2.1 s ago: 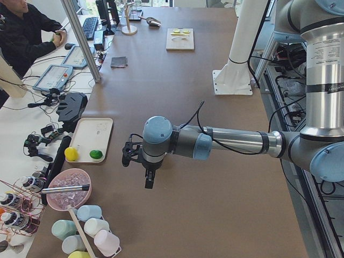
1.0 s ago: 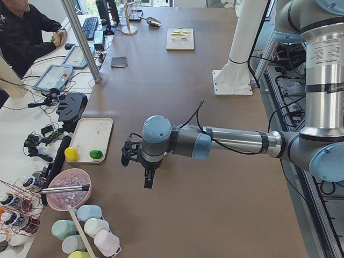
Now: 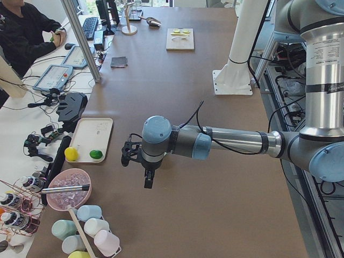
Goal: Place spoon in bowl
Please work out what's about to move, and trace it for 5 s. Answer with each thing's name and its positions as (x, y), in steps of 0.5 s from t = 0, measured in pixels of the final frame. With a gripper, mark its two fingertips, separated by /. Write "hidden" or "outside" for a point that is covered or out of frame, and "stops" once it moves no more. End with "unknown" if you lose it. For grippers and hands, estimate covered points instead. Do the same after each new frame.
robot's left gripper: (148, 185)/(150, 165) (148, 184)/(150, 165) (148, 185)/(150, 165) (147, 184)/(150, 164) (144, 178)/(148, 158) (136, 165)/(142, 146) (138, 163)/(143, 146) (143, 166)/(146, 150) (149, 163)/(152, 147) (155, 164)/(158, 149) (156, 162)/(158, 153)
robot's right gripper: (168, 5)/(169, 2) (168, 5)/(169, 2) (167, 5)/(169, 2) (167, 5)/(169, 1) (166, 4)/(167, 0) (162, 3)/outside (162, 6)/(161, 3) (162, 8)/(161, 6) (160, 10)/(160, 8) stops

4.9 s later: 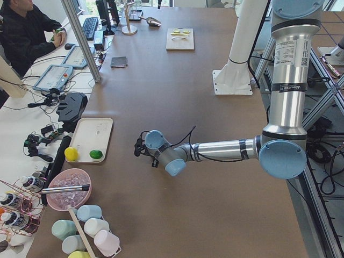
light green bowl: hidden (153, 124) (153, 112) (154, 91) (155, 70) (156, 74) (158, 78) stops
robot's left gripper: (156, 164)/(158, 152) (157, 153)/(158, 152) (140, 119)/(140, 118) (144, 91)/(144, 90) (157, 79)/(157, 78) (161, 83)/(161, 83) (161, 86)/(161, 82) (149, 86)/(150, 76) (134, 89)/(137, 79) stops
robot's right gripper: (160, 11)/(160, 9) (159, 11)/(159, 9) (159, 11)/(159, 9) (159, 11)/(160, 9) (160, 13)/(160, 11) (159, 13)/(159, 11) (159, 15)/(159, 13) (158, 23)/(160, 20) (169, 36)/(170, 32) (175, 41)/(175, 36) (176, 41)/(176, 38)

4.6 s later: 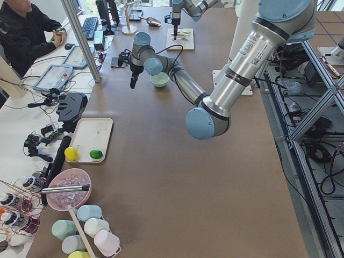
white spoon: (180, 38) (180, 38) (179, 37) (177, 34) (168, 35) (161, 48) (154, 62) hidden hidden hidden hidden
robot's left gripper: (132, 89)/(136, 78) (132, 88)/(136, 77) (132, 88)/(136, 77) (133, 87)/(136, 77) (134, 88)/(137, 77) (131, 94)/(134, 83) (128, 99)/(131, 88) (128, 102)/(130, 91) stops
robot's right gripper: (176, 41)/(175, 37) (176, 41)/(176, 39) (176, 41)/(176, 40) (173, 36)/(173, 36) (162, 35)/(162, 35) (153, 43)/(153, 43) (152, 60)/(152, 60) (156, 71)/(157, 71) (154, 70)/(154, 70) (152, 70)/(154, 70) (150, 64)/(153, 63)

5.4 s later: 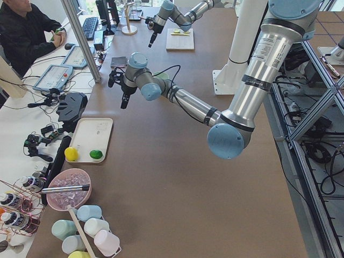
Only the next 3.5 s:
robot's left gripper: (122, 109)/(125, 96) (115, 120)/(118, 107) (115, 150)/(122, 133) (125, 177)/(131, 159) (132, 185)/(137, 166) (130, 185)/(134, 165) stops
robot's right gripper: (150, 47)/(152, 44) (150, 25)/(152, 22) (166, 10)/(165, 5) (178, 4)/(177, 0) (175, 3)/outside stops

